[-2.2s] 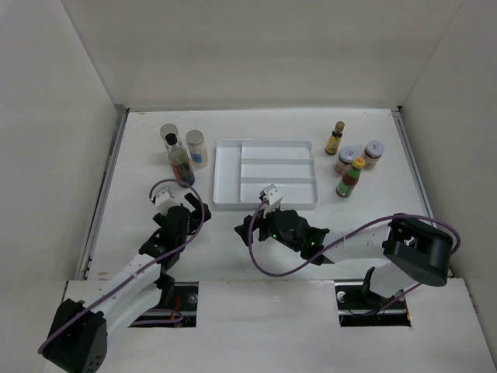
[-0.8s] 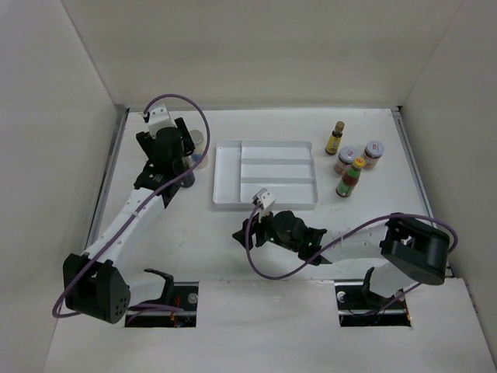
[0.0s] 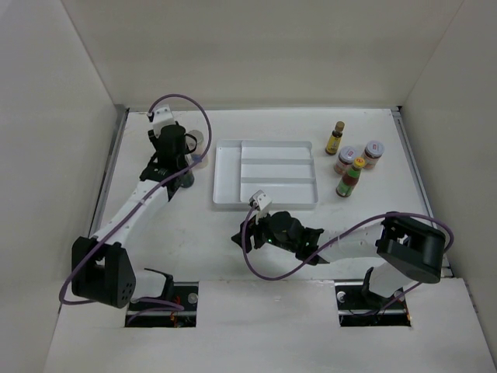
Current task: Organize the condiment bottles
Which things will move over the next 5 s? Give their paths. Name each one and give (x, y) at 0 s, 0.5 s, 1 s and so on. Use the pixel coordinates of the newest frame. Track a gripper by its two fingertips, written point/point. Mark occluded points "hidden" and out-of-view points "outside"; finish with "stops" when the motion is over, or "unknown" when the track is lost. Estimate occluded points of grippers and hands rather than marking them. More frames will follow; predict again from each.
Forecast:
tall dark sauce bottle: (179, 162) (199, 152) (230, 136) stops
white shaker with small blue label: (197, 148) (197, 148) (197, 148) (197, 148) hidden hidden hidden hidden hidden (255, 137) (256, 141)
robot's left gripper: (167, 142)/(175, 139) (191, 120)/(201, 118) (222, 110)/(231, 110) (220, 109)/(231, 108) (205, 107)/(233, 104) (180, 143)/(205, 136) (183, 142)/(204, 136) (184, 151)/(201, 147) (222, 140)/(239, 139) (247, 125)/(264, 125) (247, 131)/(264, 132)
robot's right gripper: (231, 237)/(243, 226) (232, 236)/(244, 226) (232, 235)/(244, 225) (232, 234)/(245, 223) (234, 232)/(247, 221) (235, 232)/(245, 224) (234, 233)/(245, 223) (236, 232)/(246, 223) (257, 222)/(261, 215) (301, 196)/(311, 187) (299, 196)/(311, 186)

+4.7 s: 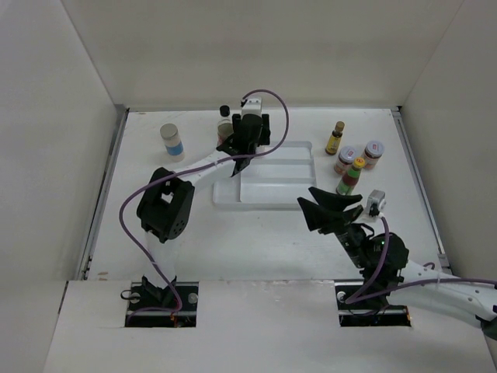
white shaker with wide blue label: (172, 142) (172, 142) (172, 142) hidden hidden hidden (242, 111) (297, 140) (296, 137) (298, 141) (301, 141)
robot's left gripper: (248, 130)/(263, 130) (244, 129)/(269, 130) (189, 115)/(220, 108) (162, 143)/(187, 133) (158, 133)/(179, 124) (157, 131)/(173, 124) (234, 69)/(255, 65) (291, 125)/(307, 128) (289, 116)/(304, 118) (289, 124)/(308, 127) (294, 117)/(321, 122)
robot's right gripper: (299, 197)/(309, 187) (301, 195)/(314, 186) (296, 193)/(304, 188) (272, 204)/(286, 194) (270, 206)/(285, 195) (273, 202)/(288, 192) (308, 184)/(318, 182) (333, 185)/(342, 186) (324, 187)/(335, 188) (324, 188)/(337, 188) (332, 181)/(338, 181)

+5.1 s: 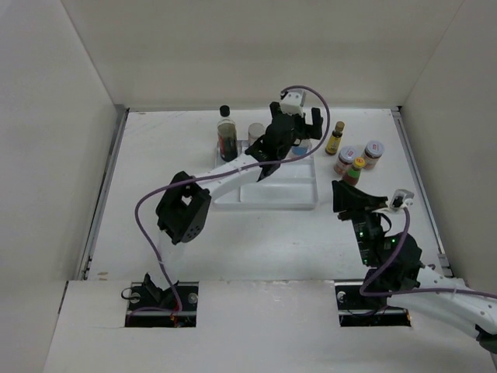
green-label bottle with yellow cap: (349, 179) (349, 179) (349, 179) (349, 178) (329, 169) (289, 157) (261, 158) (254, 159) stops
robot's left gripper: (294, 113)/(322, 118) (215, 122)/(245, 120) (176, 188)/(201, 175) (167, 200)/(190, 183) (171, 202)/(193, 186) (173, 201)/(194, 185) stops
robot's right gripper: (334, 180)/(339, 180) (337, 145)/(354, 149) (352, 146)/(378, 156) (345, 158)/(366, 166) (347, 158)/(358, 161) (276, 136)/(286, 135) (255, 144)/(265, 142) (244, 139)/(266, 136) (335, 109)/(356, 116) (329, 125)/(344, 129) (337, 127)/(345, 129)

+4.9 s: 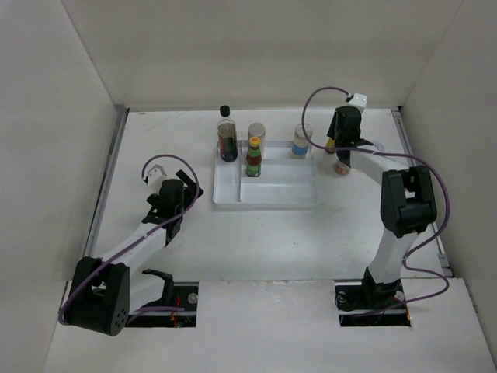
small yellow-label bottle: (335, 138) (330, 135) (311, 155) (299, 164) (299, 164) (299, 164) (299, 164) (299, 164) (299, 164) (299, 164) hidden
short jar with white lid: (346, 160) hidden (346, 160) (346, 160) (346, 160) (343, 159) (342, 159) (330, 174) (293, 194) (267, 191) (260, 190)
robot's right gripper: (336, 126)/(344, 128) (333, 126)/(341, 128) (311, 142)/(319, 144) (295, 152)/(312, 153) (337, 135)/(360, 145) (339, 144)/(358, 152) (338, 149)/(354, 156) (328, 163)/(345, 169) (287, 182)/(306, 182) (252, 179)/(270, 177) (252, 172)/(274, 168)

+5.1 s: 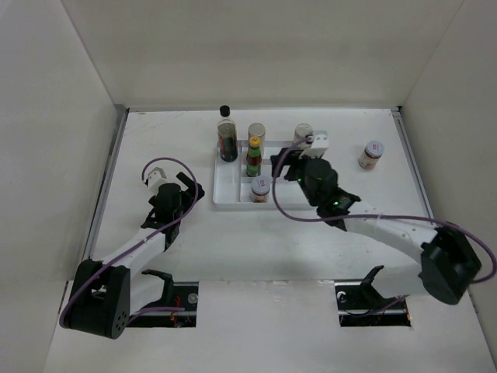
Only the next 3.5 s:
short jar with white lid: (371, 155) (371, 155) (371, 155) (366, 155) (349, 167) hidden hidden (303, 188)
robot's right gripper: (273, 155)/(296, 154) (364, 143)/(386, 157) (369, 139)/(389, 153) (365, 145)/(381, 155) (343, 157)/(360, 165) (306, 167)/(324, 170) (295, 183)/(313, 185) (311, 163)/(334, 170)

